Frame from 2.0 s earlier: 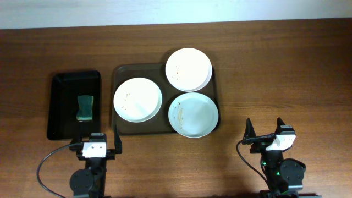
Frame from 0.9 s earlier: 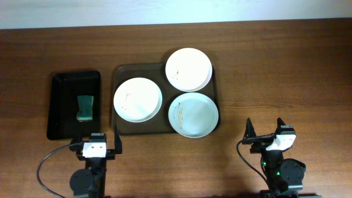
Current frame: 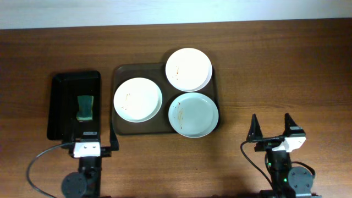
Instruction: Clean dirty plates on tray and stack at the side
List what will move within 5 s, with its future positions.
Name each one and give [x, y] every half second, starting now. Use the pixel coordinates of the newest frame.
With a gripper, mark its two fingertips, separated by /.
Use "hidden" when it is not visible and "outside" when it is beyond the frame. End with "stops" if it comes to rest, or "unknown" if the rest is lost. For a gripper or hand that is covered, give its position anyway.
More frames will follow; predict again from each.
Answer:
robot's left gripper: [76, 122]/[110, 121] [70, 93]/[105, 95] [94, 70]/[122, 75] [102, 74]/[128, 77] [71, 85]/[96, 77] [66, 87]/[92, 78] [73, 96]/[98, 87] [74, 101]/[95, 95] [79, 107]/[93, 105] [87, 110]/[88, 109] [88, 109]/[88, 109]
robot's right gripper: [255, 114]/[286, 113] [258, 94]/[290, 92] [245, 76]/[273, 77] [197, 73]/[220, 78] [156, 80]/[171, 80] [159, 93]/[168, 93] [158, 97]/[161, 97] stops

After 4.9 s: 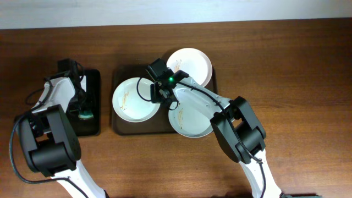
green and yellow sponge: [86, 107] [89, 96] [125, 95] [126, 89] [131, 93] [136, 104] [133, 102] [125, 91] [116, 80] [112, 80] [112, 80]
cream white plate: [136, 100] [136, 100] [136, 99] [137, 99] [137, 100] [137, 100] [137, 101] [140, 104] [146, 105] [159, 90] [157, 77]
robot's left gripper: [87, 108]/[87, 108] [88, 97]/[88, 97] [126, 94]/[126, 94] [134, 97]/[134, 97] [131, 91]/[131, 91] [127, 89]/[127, 89] [132, 104]/[132, 104] [126, 78]/[126, 78] [112, 81]/[112, 81] stops
robot's right gripper: [159, 97]/[159, 97] [159, 97]/[159, 97] [158, 96]/[158, 96] [159, 96]/[159, 96] [159, 96]/[159, 96] [159, 96]/[159, 96] [159, 97]/[159, 97] [159, 97]/[159, 97] [170, 104]/[170, 104] [181, 81]/[181, 81] [169, 72]/[169, 72]

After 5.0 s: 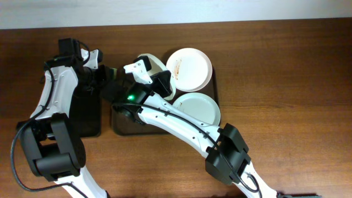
green and yellow sponge: [112, 80] [123, 82] [135, 83] [141, 84] [141, 84] [141, 84] [141, 84] [140, 84] [133, 83] [129, 83] [134, 88]
cream white plate: [157, 77] [199, 75] [242, 72] [266, 79] [264, 91] stops
pale blue plate: [195, 115] [195, 115] [195, 115] [195, 115] [195, 115] [195, 115] [195, 115] [183, 119] [163, 112] [150, 108] [148, 105]
robot's left gripper: [112, 81]/[112, 81] [112, 82]/[112, 82] [138, 85]/[138, 85] [141, 84]/[141, 84] [141, 84]/[141, 84] [141, 83]/[141, 83] [141, 83]/[141, 83] [141, 83]/[141, 83] [132, 83]/[132, 83] [128, 83]/[128, 83] [130, 87]/[130, 87]
robot's right gripper: [169, 72]/[169, 72] [172, 76]/[172, 76] [279, 52]/[280, 52] [290, 93]/[290, 93] [280, 95]/[295, 105] [222, 106]/[233, 110] [215, 119]/[222, 121] [212, 123]/[212, 123] [186, 109]/[186, 109] [167, 106]/[178, 106] [171, 103]/[171, 103]

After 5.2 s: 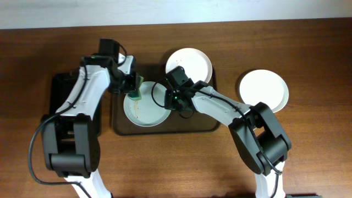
green and yellow sponge: [135, 89] [139, 103] [142, 103] [143, 92] [144, 93] [131, 89] [131, 92] [130, 96] [131, 99] [133, 98] [132, 90]
pale blue plate: [147, 104] [148, 104] [148, 103] [149, 101] [150, 101] [143, 97] [140, 92] [142, 94] stops
robot's left gripper: [136, 88]/[136, 88] [139, 105]/[139, 105] [136, 101]/[136, 101] [144, 97]/[144, 97] [146, 91]/[146, 91] [131, 88]/[131, 88] [127, 88]/[127, 88] [131, 94]/[131, 94] [132, 98]/[132, 98] [132, 97]/[132, 97] [124, 76]/[124, 76]
robot's right gripper: [171, 103]/[171, 103] [171, 103]/[172, 103] [171, 103]/[172, 103] [173, 102]/[173, 102] [173, 102]/[173, 102] [169, 101]/[169, 101] [167, 97]/[170, 98] [157, 88]/[167, 90] [166, 102]/[166, 102] stops

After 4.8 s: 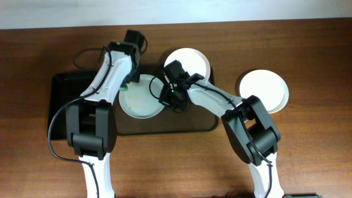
green and yellow sponge: [127, 81] [142, 108] [140, 91] [135, 84] [140, 89] [138, 92] [127, 89] [119, 80] [114, 74] stops
pale blue plate: [142, 96] [142, 96] [144, 91] [143, 92] [142, 95] [141, 97] [148, 99] [164, 101] [172, 95] [168, 83] [173, 85]
robot's left gripper: [122, 79]/[122, 79] [144, 107]/[144, 107] [129, 96]/[129, 96] [126, 84]/[126, 84] [147, 87]/[147, 87] [134, 88]/[134, 88] [126, 85]/[126, 85] [112, 68]/[112, 68] stops
robot's right gripper: [165, 104]/[165, 104] [165, 104]/[165, 104] [165, 103]/[165, 103] [164, 102]/[164, 102] [164, 103]/[165, 103] [164, 103]/[165, 103] [164, 103]/[164, 103] [187, 100]/[187, 100] [195, 84]/[195, 84] [183, 75]/[184, 75] [179, 77]/[179, 77]

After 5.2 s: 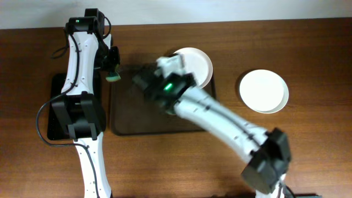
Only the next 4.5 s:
green and yellow sponge: [114, 74] [114, 73] [118, 72] [118, 72] [118, 72] [119, 72] [119, 72] [124, 74] [144, 87] [147, 105]
pale blue plate: [177, 91] [263, 60] [263, 84] [266, 93] stops
pinkish white plate: [190, 69] [190, 69] [190, 69] [190, 69] [188, 71] [180, 83] [175, 95] [172, 95] [159, 95] [159, 98]
robot's left gripper: [114, 70]/[114, 70] [115, 69]/[115, 69] [119, 68]/[119, 68] [119, 68]/[119, 68] [119, 68]/[119, 68] [120, 68]/[120, 68] [120, 68]/[120, 68] [121, 68]/[121, 68] [150, 83]/[150, 83] [149, 106]/[149, 106]
robot's right gripper: [191, 81]/[191, 81] [289, 71]/[289, 71] [279, 100]/[283, 103] [278, 76]/[290, 84] [203, 75]/[213, 80] [198, 97]/[198, 97] [182, 88]/[198, 85] [193, 92]/[193, 92] [181, 96]/[181, 96] [181, 97]/[181, 97]

